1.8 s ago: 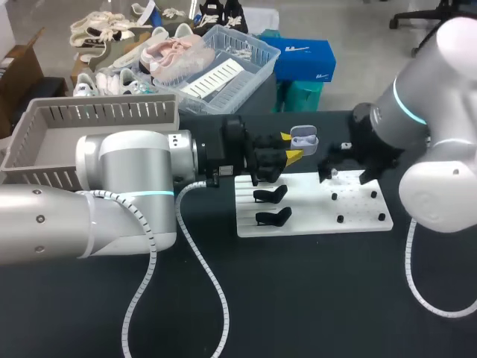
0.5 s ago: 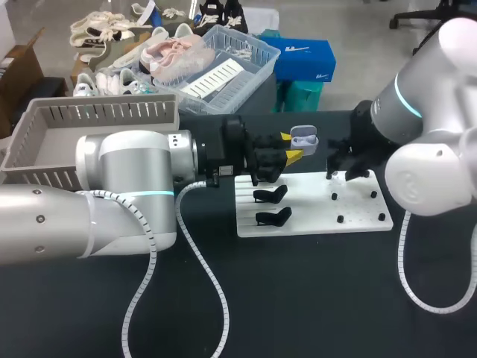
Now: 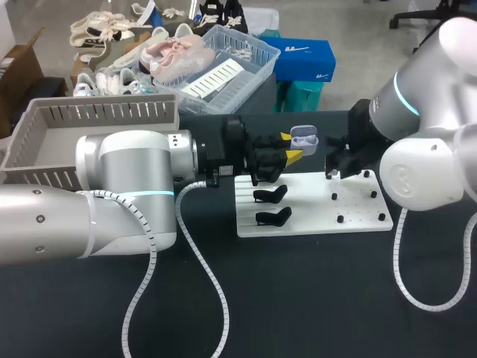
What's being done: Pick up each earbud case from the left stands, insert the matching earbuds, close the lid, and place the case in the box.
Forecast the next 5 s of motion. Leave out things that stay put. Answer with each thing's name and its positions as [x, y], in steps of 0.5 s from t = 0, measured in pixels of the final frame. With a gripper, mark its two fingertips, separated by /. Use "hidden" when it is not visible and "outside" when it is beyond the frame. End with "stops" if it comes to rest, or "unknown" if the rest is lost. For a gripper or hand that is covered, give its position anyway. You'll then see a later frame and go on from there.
lavender earbud: [334, 173] [334, 173] [334, 173] [334, 173] [334, 173] [336, 174] hidden hidden hidden [345, 143] [328, 143]
robot's right gripper: [329, 172]/[341, 175] [328, 173]/[339, 177] [327, 175]/[338, 178] [329, 175]/[336, 177] [330, 175]/[336, 177] [333, 173]/[339, 175] [346, 174]/[352, 176] [363, 162]/[369, 162] [369, 147]/[375, 146] [349, 139]/[354, 137] [333, 139]/[338, 136]

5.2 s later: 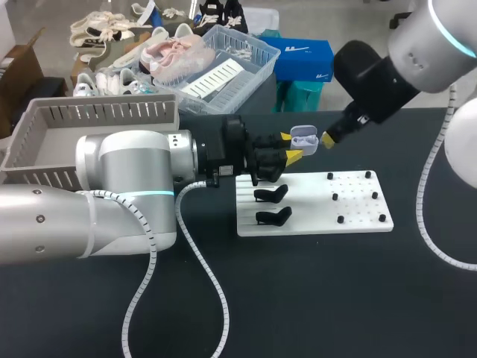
lavender earbud: [322, 142] [318, 141] [311, 136] [306, 135] [303, 137] [301, 139] stops
robot's right gripper: [329, 141]/[333, 137] [324, 141]/[328, 138] [317, 131]/[320, 128] [309, 130]/[312, 127] [306, 134]/[309, 131] [304, 136]/[307, 133] [301, 137]/[304, 134] [300, 139]/[303, 136] [299, 139]/[304, 135] [298, 140]/[304, 134] [304, 120]/[311, 114]

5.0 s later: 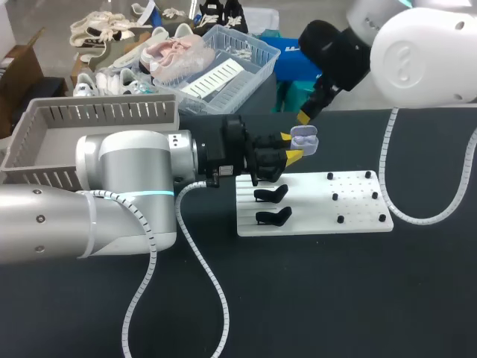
lavender earbud case: [304, 141] [304, 141] [304, 141] [296, 137] [288, 133] [280, 129] [238, 122] [195, 115] [161, 119] [150, 132] [148, 149]
robot's left gripper: [298, 143]/[301, 153] [298, 143]/[301, 153] [298, 143]/[301, 153] [298, 144]/[301, 154] [298, 143]/[301, 153] [273, 128]/[277, 138] [216, 109]/[220, 118] [175, 110]/[180, 119] [153, 119]/[158, 128] [141, 135]/[147, 143] [136, 130]/[147, 143]
robot's right gripper: [304, 120]/[311, 114] [310, 113]/[318, 107] [303, 118]/[310, 114] [304, 122]/[312, 117] [307, 124]/[315, 118] [329, 132]/[337, 128] [340, 137]/[349, 133] [335, 124]/[345, 121] stops

